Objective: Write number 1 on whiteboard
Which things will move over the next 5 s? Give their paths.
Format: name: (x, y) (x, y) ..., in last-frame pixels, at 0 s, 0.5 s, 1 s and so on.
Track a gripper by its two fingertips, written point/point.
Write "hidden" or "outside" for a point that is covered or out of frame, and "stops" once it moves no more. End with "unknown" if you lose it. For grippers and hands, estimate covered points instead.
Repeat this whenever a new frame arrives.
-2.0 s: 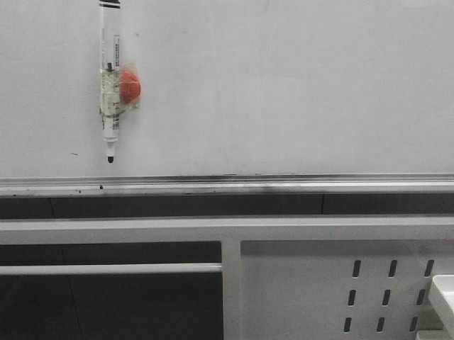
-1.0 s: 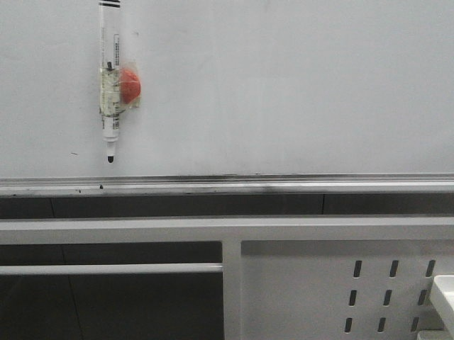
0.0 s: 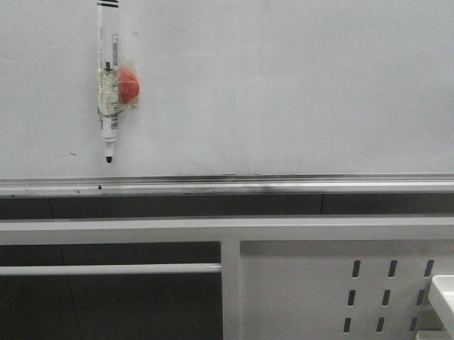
white marker with taped red magnet: (112, 81) (112, 81) (112, 81) (112, 81) (112, 81) (111, 79) (171, 92) (199, 115) (202, 115) (206, 115) (244, 33)
left gripper: outside outside (18, 113)/(89, 102) (75, 144)/(112, 110) (104, 164)/(126, 132) (128, 158)/(134, 128) (178, 150)/(166, 138) (171, 168)/(156, 138) (179, 165)/(165, 134) (188, 162)/(174, 130) (115, 116)/(101, 82)
right gripper: outside outside outside outside outside outside outside (389, 85)/(373, 58) (304, 102)/(289, 80) (219, 120)/(205, 101) outside

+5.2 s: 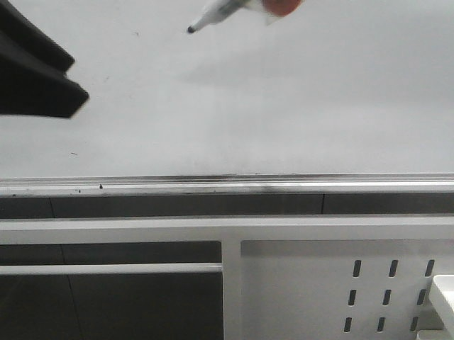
white marker with taped red magnet: (260, 0) hidden hidden (323, 67) (262, 50) (202, 33) (189, 31) (144, 40) (77, 57) (87, 61) (117, 68)
left gripper: (85, 98)/(72, 62) outside outside outside outside (180, 95)/(166, 44) (174, 93)/(153, 50) (145, 101)/(125, 74) (102, 116)/(89, 110) (115, 115)/(105, 108) (141, 127)/(142, 115)
right gripper: outside outside outside (335, 65)/(327, 47) (281, 43)/(268, 26) (227, 21)/(209, 4) (213, 17)/(196, 2) outside outside outside outside

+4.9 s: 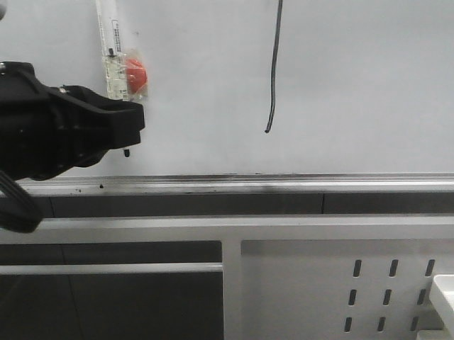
left gripper: (140, 126)/(141, 115) (145, 129)/(143, 116) (128, 130)/(116, 117) (68, 178)/(92, 154) (80, 175)/(72, 168) (135, 103)/(117, 96) outside outside outside outside outside

